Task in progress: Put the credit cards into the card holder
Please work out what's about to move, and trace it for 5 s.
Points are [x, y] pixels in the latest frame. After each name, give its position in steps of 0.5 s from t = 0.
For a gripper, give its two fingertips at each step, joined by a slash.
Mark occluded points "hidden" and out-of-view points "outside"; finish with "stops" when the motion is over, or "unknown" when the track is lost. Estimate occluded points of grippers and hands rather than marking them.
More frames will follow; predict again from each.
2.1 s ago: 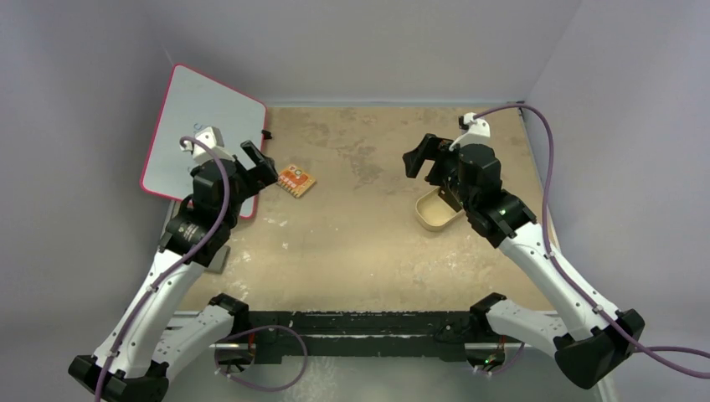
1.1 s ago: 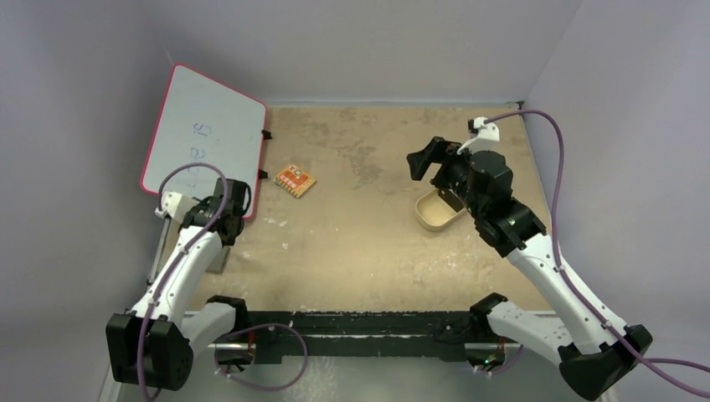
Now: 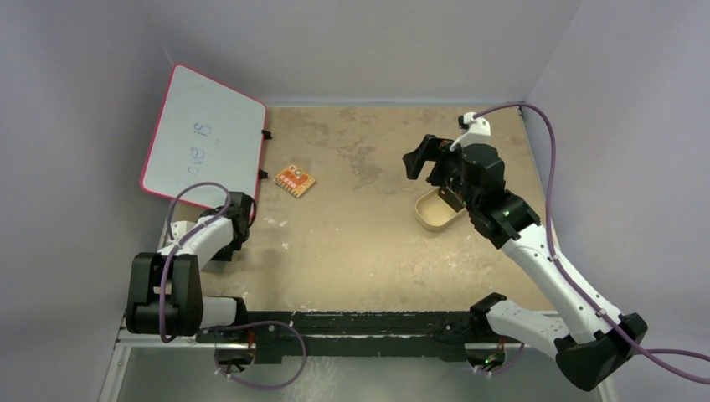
grey card holder with blue sleeves: [211, 257] [231, 251] [275, 243] [295, 239] [312, 233] [329, 228] [333, 227] [337, 226] [346, 227] [358, 235] [358, 237]
robot's left gripper: [217, 256]/[217, 242] [241, 248]/[244, 233] [287, 239]/[292, 226] [271, 225]/[278, 211] [271, 243]/[282, 231] [323, 230]/[336, 223] [324, 219]/[338, 214] [310, 238]/[323, 234] [333, 221]/[334, 221] [345, 224]/[346, 224] [320, 203]/[340, 203]
robot's right gripper: [406, 155]/[438, 158] [406, 156]/[438, 158] [406, 156]/[438, 158] [406, 156]/[438, 158] [405, 156]/[437, 157] [406, 162]/[437, 162] [387, 178]/[416, 176] [377, 183]/[405, 180] [387, 183]/[415, 180] [387, 197]/[409, 193] [374, 218]/[383, 216]

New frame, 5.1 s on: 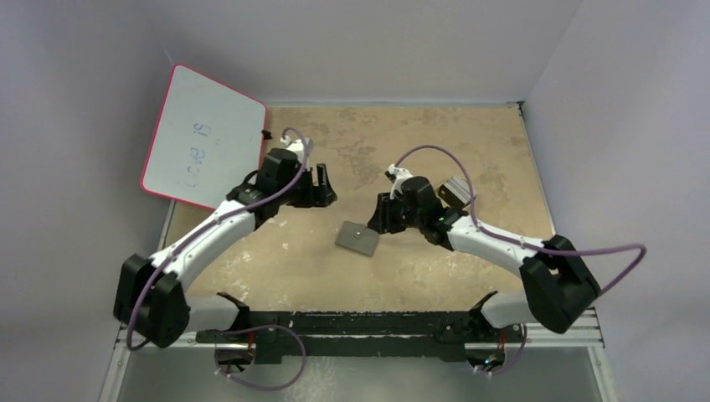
grey card holder with blue sleeves: [357, 238] [357, 238] [357, 238] [357, 238] [357, 238] [354, 238] [339, 227] [347, 236] [357, 230] [368, 223] [353, 239]
robot's left gripper: [313, 196]/[335, 196] [268, 190]/[297, 187] [257, 191]/[290, 187] [257, 193]/[290, 189] [258, 193]/[291, 190] [262, 196]/[293, 191] [282, 217]/[303, 209] [309, 230]/[328, 222] [317, 232]/[334, 224] [317, 236]/[333, 227] [311, 229]/[327, 220]
robot's right gripper: [368, 224]/[376, 222] [344, 229]/[352, 226] [345, 230]/[354, 227] [350, 234]/[360, 230] [356, 235]/[362, 232] [361, 232]/[361, 232] [348, 221]/[348, 221] [354, 228]/[354, 228] [350, 226]/[350, 226] [366, 224]/[366, 224] [356, 229]/[356, 229]

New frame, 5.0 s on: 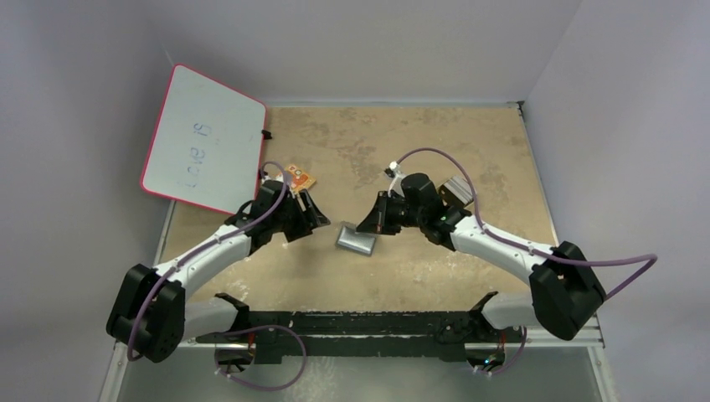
grey card holder with blue sleeves: [356, 239] [336, 237] [368, 226] [351, 236] [338, 253] [344, 241] [350, 237] [352, 238] [353, 238] [351, 233] [349, 230]
robot's left gripper: [312, 230]/[328, 221] [298, 220]/[317, 211] [308, 229]/[324, 220] [330, 227]/[340, 216] [316, 228]/[328, 220] [311, 234]/[324, 227] [319, 240]/[331, 232] [327, 236]/[340, 227] [332, 234]/[342, 225] [346, 233]/[348, 232] [335, 224]/[336, 223]
robot's right gripper: [357, 229]/[357, 229] [343, 234]/[343, 234] [365, 224]/[365, 224] [355, 222]/[355, 222] [341, 240]/[341, 240] [363, 237]/[363, 237] [379, 247]/[379, 247] [383, 248]/[383, 248] [384, 248]/[384, 248] [385, 247]/[385, 247] [375, 218]/[386, 220]

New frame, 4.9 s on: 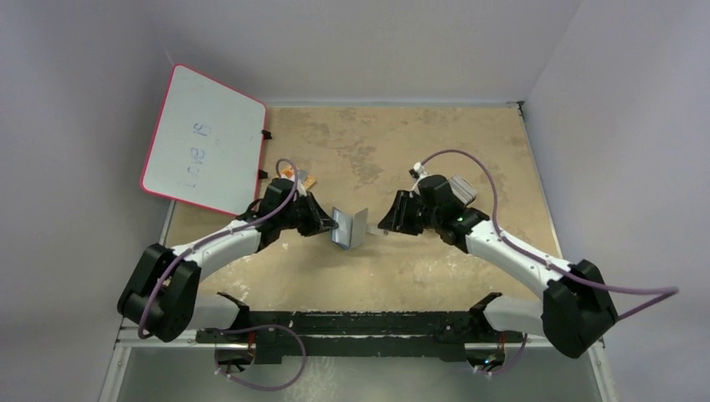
robot's left gripper: [336, 226]/[337, 225] [334, 230]/[336, 229] [337, 231]/[340, 230] [340, 229]/[342, 228] [342, 228]/[343, 228] [336, 231]/[337, 231] [339, 228]/[340, 228] [335, 234]/[336, 234] [336, 235]/[337, 235] [331, 240]/[334, 239] [330, 242]/[337, 239]
robot's right gripper: [379, 225]/[388, 227] [348, 225]/[358, 226] [351, 236]/[357, 236] [354, 237]/[357, 238] [357, 238]/[360, 238] [353, 234]/[362, 234] [340, 233]/[357, 231] [352, 236]/[369, 235] [365, 237]/[378, 236] [372, 237]/[380, 236] [371, 237]/[379, 236]

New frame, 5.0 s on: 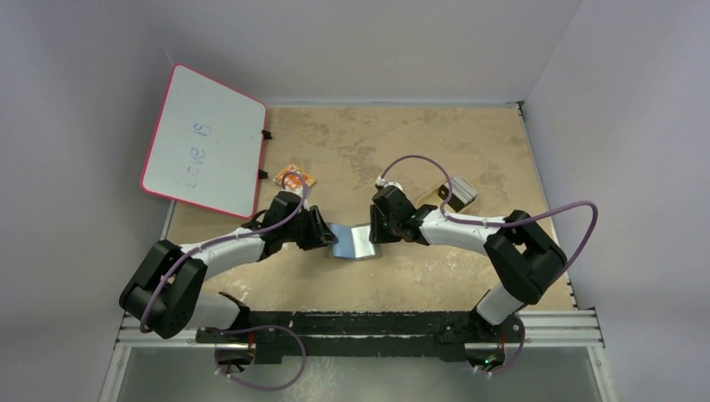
robot's right gripper: [371, 237]/[379, 236] [368, 233]/[377, 232] [365, 227]/[374, 226] [381, 177]/[392, 173] [428, 184]/[447, 176] [442, 197]/[461, 187] [453, 196]/[471, 186] [456, 192]/[469, 185] [458, 189]/[466, 184] [457, 186]/[458, 185] [437, 180]/[437, 180]

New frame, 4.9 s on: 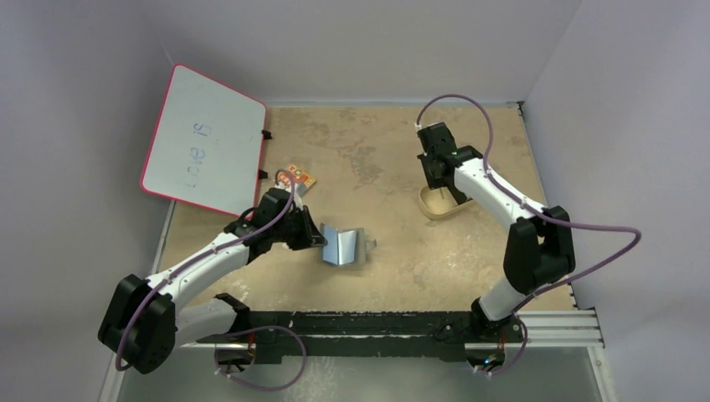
black credit card: [455, 192] [420, 205] [385, 218] [362, 229] [364, 234] [361, 235] [357, 236] [356, 237] [356, 239] [352, 240] [350, 240]
robot's left gripper: [325, 242]/[326, 241] [333, 233]/[334, 233] [337, 235]/[338, 234] [331, 238]/[337, 236] [326, 238]/[330, 237] [326, 242]/[327, 242] stops
robot's right gripper: [440, 182]/[440, 182] [404, 178]/[404, 178] [367, 214]/[367, 214] [367, 227]/[367, 227] [369, 232]/[369, 232] [366, 234]/[366, 234] [362, 233]/[362, 233] [361, 235]/[361, 235] [362, 238]/[362, 238] [359, 238]/[359, 238] [352, 239]/[356, 239]

